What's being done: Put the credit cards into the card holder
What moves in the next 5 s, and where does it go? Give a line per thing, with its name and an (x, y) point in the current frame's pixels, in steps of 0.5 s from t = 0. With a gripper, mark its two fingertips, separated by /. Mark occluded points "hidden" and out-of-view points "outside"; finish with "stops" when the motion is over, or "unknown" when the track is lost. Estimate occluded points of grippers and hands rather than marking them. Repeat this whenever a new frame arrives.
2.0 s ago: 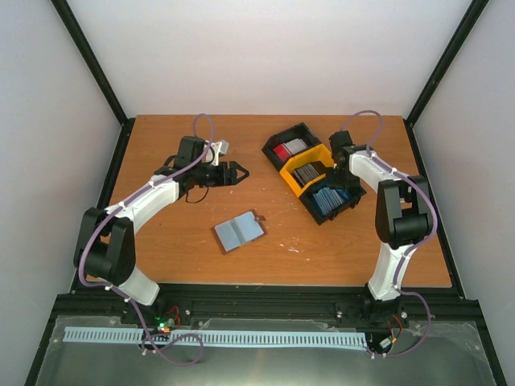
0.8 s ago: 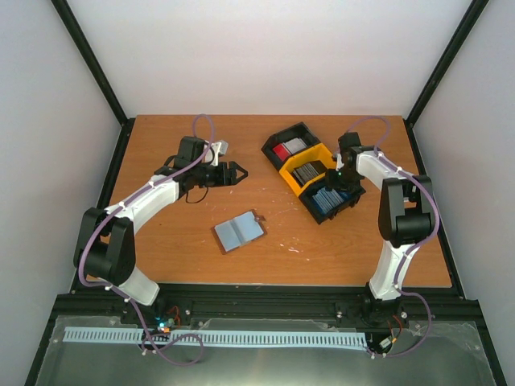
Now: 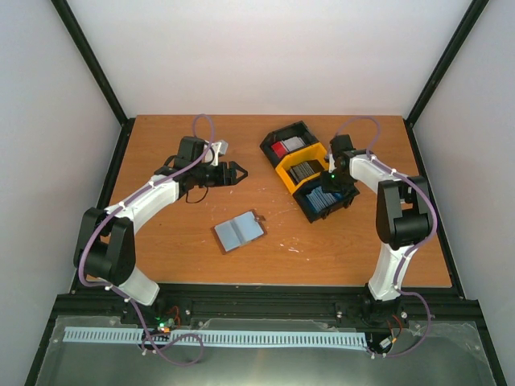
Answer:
blue credit card: (336, 193) (337, 193) (337, 193) (338, 192) (340, 190) (343, 189) (344, 190) (346, 190) (345, 189) (344, 186) hidden
robot's right gripper: (323, 190)/(333, 190) (328, 189)/(334, 188) (327, 191)/(335, 191) (333, 190)/(341, 190) (336, 188)/(344, 188) (346, 185)/(352, 185) (349, 186)/(353, 185) (349, 187)/(350, 186) (350, 182)/(351, 181) (348, 174)/(349, 174) (331, 159)/(332, 159)

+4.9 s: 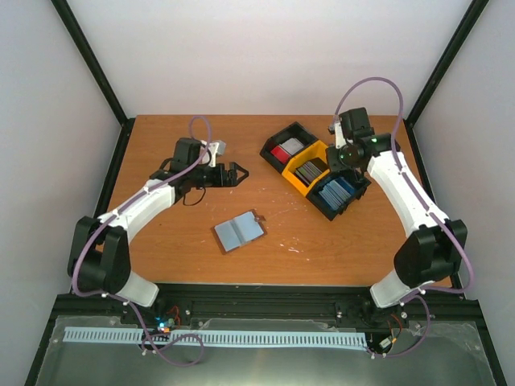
blue credit card: hidden (270, 157) (246, 166) (237, 167) (242, 179) (247, 196) (246, 218) (245, 228) (243, 228) (237, 230) (234, 231)
robot's left gripper: (228, 175)/(248, 174) (219, 167)/(236, 168) (233, 170)/(236, 171) (234, 170)/(234, 170) (228, 168)/(232, 166) (200, 220)/(216, 210) (205, 241)/(217, 232) (213, 240)/(217, 237) stops
robot's right gripper: (335, 160)/(336, 160) (288, 159)/(288, 160) (247, 170)/(247, 170) (242, 168)/(243, 169) (242, 167)/(242, 167) (249, 203)/(249, 203) (247, 229)/(247, 229) (244, 229)/(245, 229) (243, 229)/(244, 229) (238, 230)/(238, 230) (232, 233)/(233, 233)

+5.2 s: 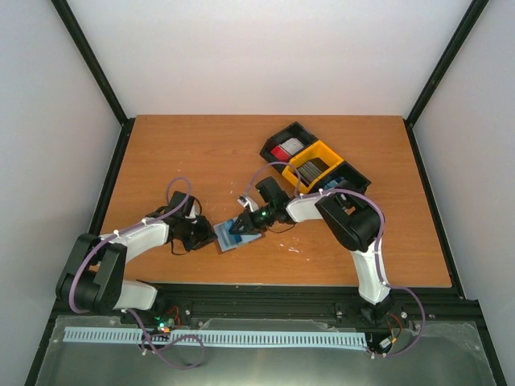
blue credit card: (233, 232) (235, 231) (236, 233) (239, 232) (244, 230) stops
brown card holder with clear sleeves: (237, 232) (240, 231) (241, 231) (246, 229) (253, 225) stops
robot's left gripper: (213, 240)/(216, 237) (214, 238)/(217, 236) (215, 238)/(218, 235) (214, 237)/(218, 235) (214, 237)/(218, 234) (214, 237)/(219, 234) (211, 235)/(220, 229) (209, 219)/(223, 211) (205, 187)/(219, 182) (206, 181)/(220, 178) (207, 182)/(221, 180)
robot's right gripper: (230, 233)/(233, 233) (233, 229)/(240, 229) (226, 234)/(238, 232) (234, 227)/(251, 223) (236, 226)/(253, 222) (232, 231)/(251, 224) (234, 220)/(254, 212) (269, 183)/(288, 179) (305, 163)/(320, 158) (309, 162)/(321, 158) (311, 166)/(322, 162)

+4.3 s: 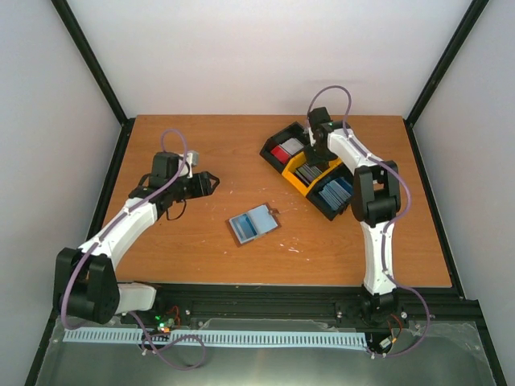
robot's left gripper: (204, 183)/(218, 181) (207, 182)/(221, 180) (207, 182)/(221, 180) (207, 182)/(221, 180) (207, 181)/(221, 179) (207, 181)/(221, 179) (206, 181)/(221, 179) (209, 171)/(227, 171) (225, 171)/(235, 170) (230, 183)/(232, 181) (231, 184)/(231, 184)
robot's right gripper: (310, 163)/(324, 159) (310, 165)/(321, 161) (313, 165)/(323, 162) (315, 164)/(324, 162) (323, 160)/(329, 158) (329, 161)/(334, 159) (330, 161)/(331, 161) (325, 141)/(326, 141) (251, 172)/(251, 172) (239, 177)/(239, 178) (239, 180)/(247, 184)

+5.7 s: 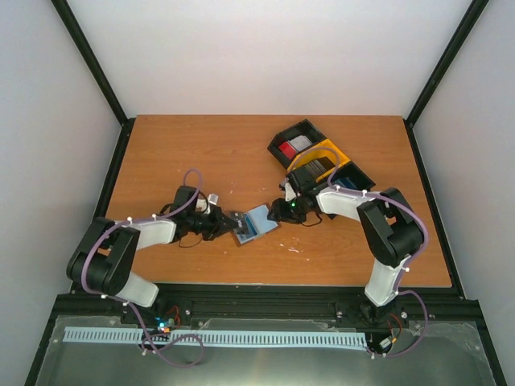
blue credit card: (244, 228) (241, 228) (239, 226) (238, 226) (237, 226) (237, 226) (236, 226) (235, 226) (235, 230) (235, 234) (232, 236)
brown card holder with clear sleeves: (253, 224) (251, 224) (249, 224) (249, 224) (248, 224) (247, 224) (246, 224) (245, 224) (245, 227) (245, 231) (241, 232)
robot's right gripper: (268, 218)/(280, 220) (267, 222)/(275, 224) (266, 223)/(274, 225) (266, 223)/(274, 226) (265, 223)/(273, 226) (264, 224)/(272, 226) (263, 224)/(271, 227) (262, 224)/(270, 227) stops

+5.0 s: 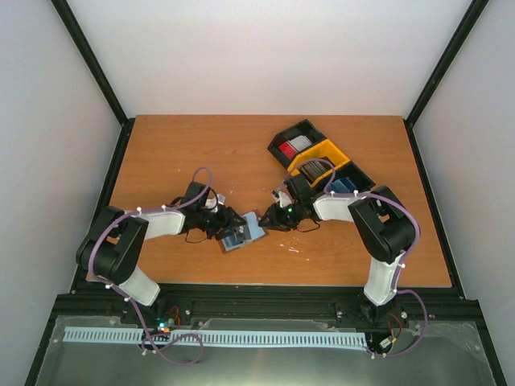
blue credit card: (232, 236) (229, 238) (225, 239) (215, 244) (215, 245) (216, 244) (217, 242) (220, 235) (220, 231) stops
black credit card: (241, 232) (238, 234) (240, 232) (231, 238) (230, 239) (233, 238) (234, 236) (238, 231) (239, 228) stops
brown card holder with clear sleeves: (241, 232) (237, 234) (235, 235) (226, 241) (225, 242) (227, 241) (227, 239) (231, 233) stops
robot's left gripper: (237, 232)/(246, 223) (233, 237)/(247, 226) (236, 235)/(250, 226) (226, 243)/(244, 233) (219, 243)/(243, 229) (221, 245)/(238, 235) (227, 244)/(238, 237) (232, 238)/(245, 231) (225, 231)/(244, 223) (197, 239)/(220, 223) (200, 234)/(221, 218)
robot's right gripper: (259, 225)/(266, 228) (257, 226)/(264, 229) (256, 229)/(261, 230) (254, 229)/(260, 231) (252, 230)/(258, 232) (250, 233)/(256, 234) (248, 234)/(254, 236) (248, 235)/(254, 236) (254, 234)/(262, 234) (250, 219)/(265, 217) (245, 228)/(262, 226)

